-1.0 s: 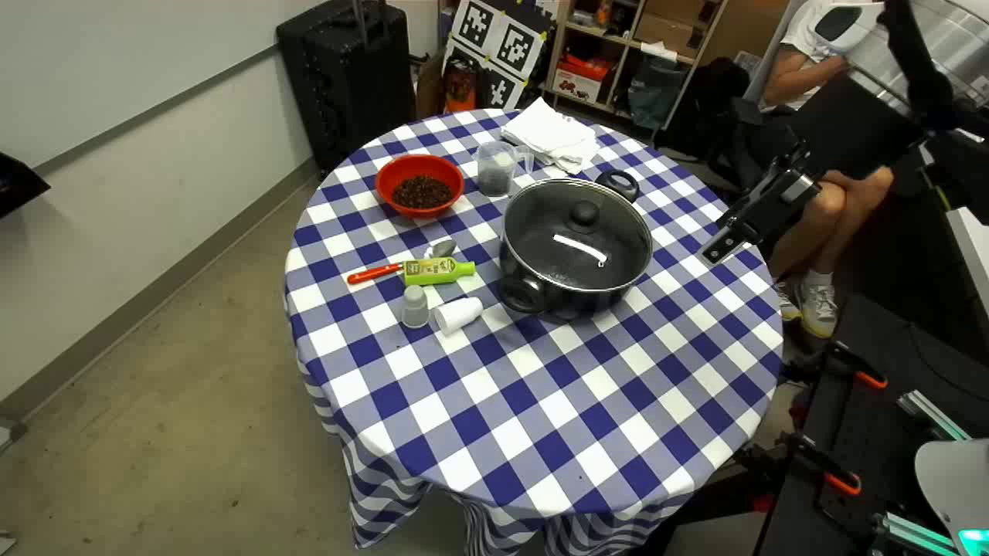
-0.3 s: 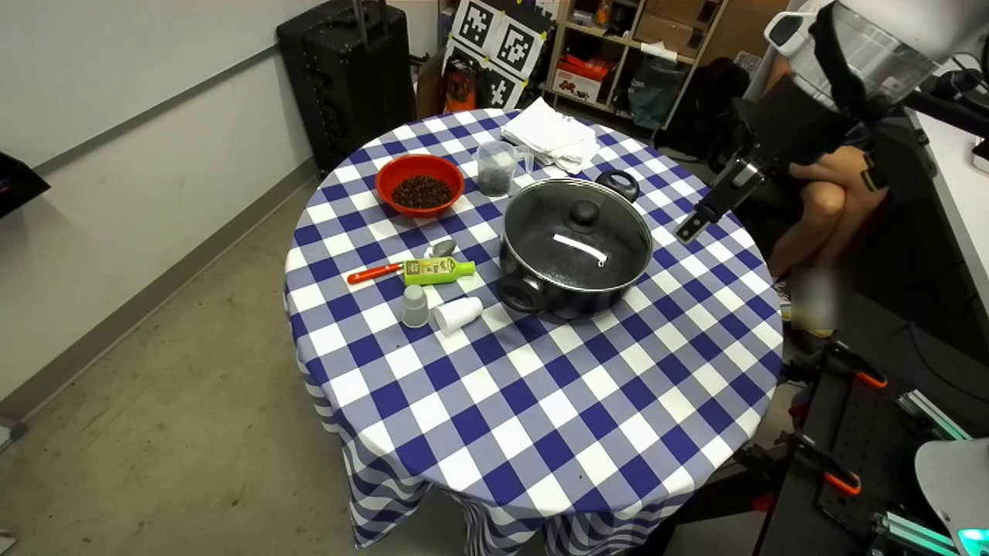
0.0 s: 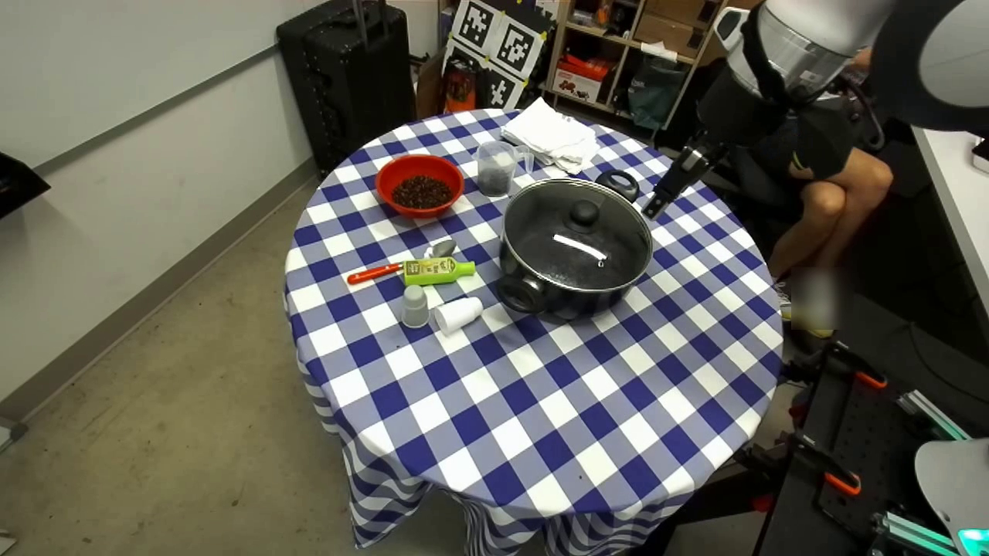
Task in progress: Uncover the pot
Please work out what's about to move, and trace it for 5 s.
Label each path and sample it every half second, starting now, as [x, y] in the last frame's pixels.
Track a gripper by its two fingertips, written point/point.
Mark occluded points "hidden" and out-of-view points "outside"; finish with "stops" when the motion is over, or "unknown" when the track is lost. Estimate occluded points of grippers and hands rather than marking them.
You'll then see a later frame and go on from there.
glass pot lid with black knob: [578, 233] [578, 233] [578, 233] [578, 233] [578, 233] [578, 232] [595, 188] [683, 140] [782, 151] [748, 204] [726, 233]
gripper: [674, 188]/[647, 214] [628, 175]/[599, 203] [609, 180]/[580, 208] [598, 192]/[570, 219] [598, 209]/[573, 233] [592, 209]/[577, 224] [607, 177]/[593, 192] [693, 92]/[675, 104] [825, 133]/[805, 139] [794, 203]/[775, 203] [731, 237]/[711, 236]

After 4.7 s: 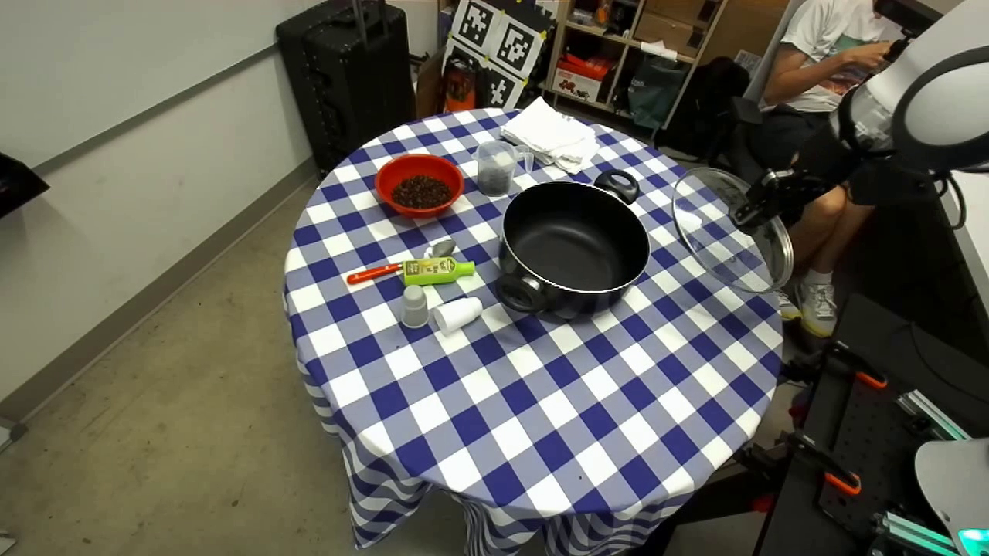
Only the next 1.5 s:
glass pot lid with black knob: [732, 229] [720, 236] [707, 244] [695, 252]
gripper: [758, 219]/[739, 219] [723, 243]/[703, 242] [713, 239]/[693, 239] [712, 244]/[680, 242]

